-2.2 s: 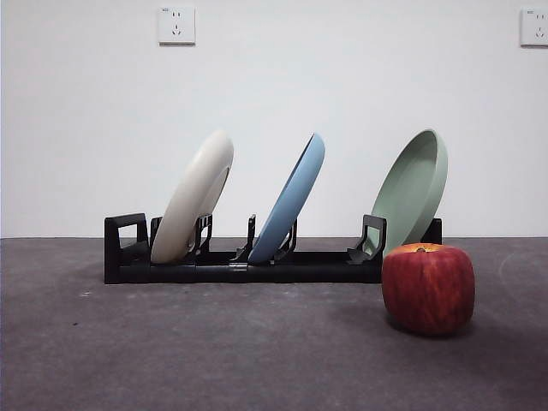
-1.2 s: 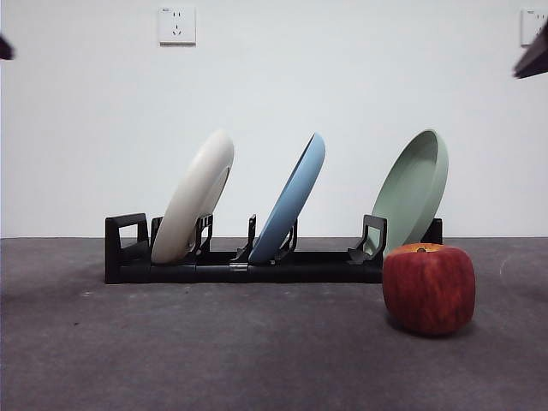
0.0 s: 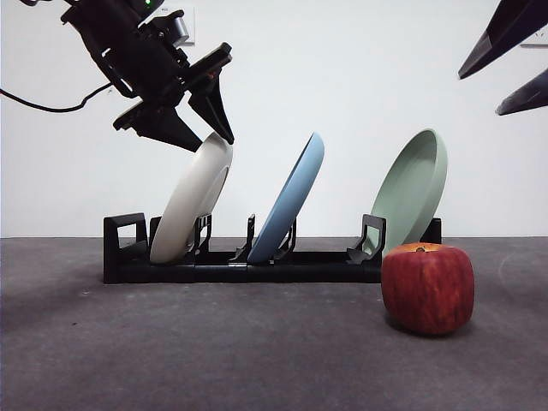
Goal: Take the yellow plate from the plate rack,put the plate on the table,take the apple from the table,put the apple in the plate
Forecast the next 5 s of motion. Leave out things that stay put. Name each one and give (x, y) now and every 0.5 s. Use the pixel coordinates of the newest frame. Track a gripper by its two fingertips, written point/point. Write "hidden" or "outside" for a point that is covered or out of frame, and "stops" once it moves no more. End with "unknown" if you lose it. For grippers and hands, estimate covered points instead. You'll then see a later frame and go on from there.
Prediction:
pale cream plate: (193, 197) (183, 155) (143, 3) (129, 50) (199, 276) (209, 313) (211, 318) stops
red apple: (428, 289) (428, 289) (428, 289) (428, 289) (428, 289) (428, 289) (428, 289) (428, 289) (429, 273) (427, 233) (264, 124)
left gripper: (200, 151)/(232, 143) (214, 133)/(226, 136) outside outside (267, 257)/(274, 269) (277, 199)/(315, 207) (282, 104)/(345, 103) outside outside outside outside
right gripper: (459, 78)/(497, 113) (460, 79)/(497, 114) (460, 79)/(497, 114) (462, 80)/(499, 115) (467, 85)/(505, 117) (469, 39)/(506, 69) (433, 48)/(485, 70) (378, 196)/(460, 196) (390, 290)/(476, 265) (390, 259)/(471, 226) (221, 140)/(297, 137)

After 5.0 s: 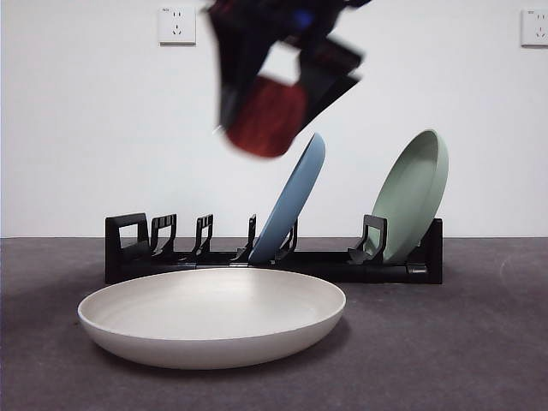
red apple: (265, 116) (230, 268) (223, 280) (212, 280) stops
left gripper: outside outside outside outside outside outside (131, 26)/(132, 0) (97, 64)/(66, 4) (47, 78)/(0, 30) (35, 97)/(0, 53) outside
right gripper: (223, 133)/(299, 130) (191, 295)/(270, 265) (184, 309)/(266, 284) (176, 276)/(266, 265) (182, 141)/(271, 157) outside outside outside outside outside outside

